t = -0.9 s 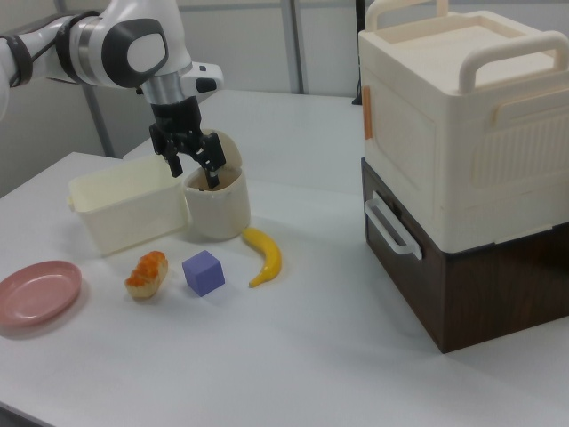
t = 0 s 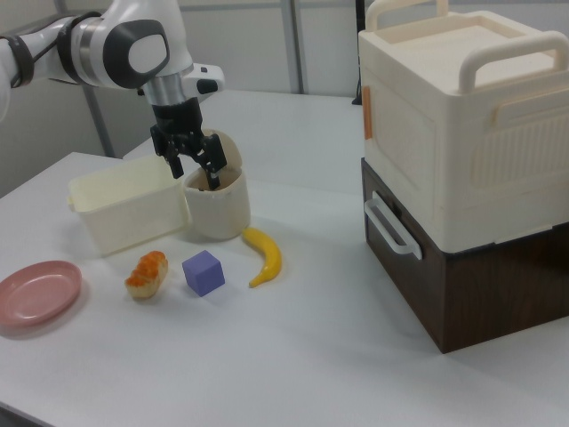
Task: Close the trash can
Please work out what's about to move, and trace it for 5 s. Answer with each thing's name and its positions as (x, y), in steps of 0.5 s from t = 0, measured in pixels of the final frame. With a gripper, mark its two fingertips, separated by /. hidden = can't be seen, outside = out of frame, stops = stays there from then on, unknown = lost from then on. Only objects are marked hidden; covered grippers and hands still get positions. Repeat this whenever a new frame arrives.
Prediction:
cream trash can lid: (220, 149) (220, 149) (220, 149) (220, 149) (220, 149) (219, 151) (218, 154) (216, 162) (212, 177) stops
black robot gripper: (179, 176)/(215, 188) (184, 179)/(214, 189) (201, 154)/(216, 160) (216, 129)/(220, 131) (222, 117)/(226, 118) (222, 119)/(226, 120) (216, 134)/(220, 135) (211, 152)/(215, 153) (207, 175)/(211, 177) stops

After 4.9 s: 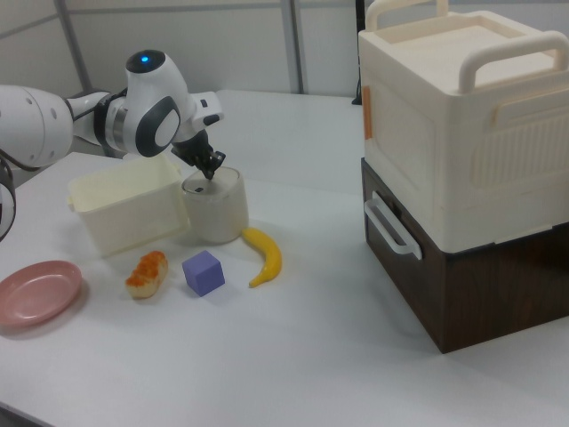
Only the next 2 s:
black robot gripper: (207, 178)/(211, 180) (190, 174)/(215, 181) (174, 175)/(206, 183) (159, 177)/(198, 185) (158, 180)/(197, 189)

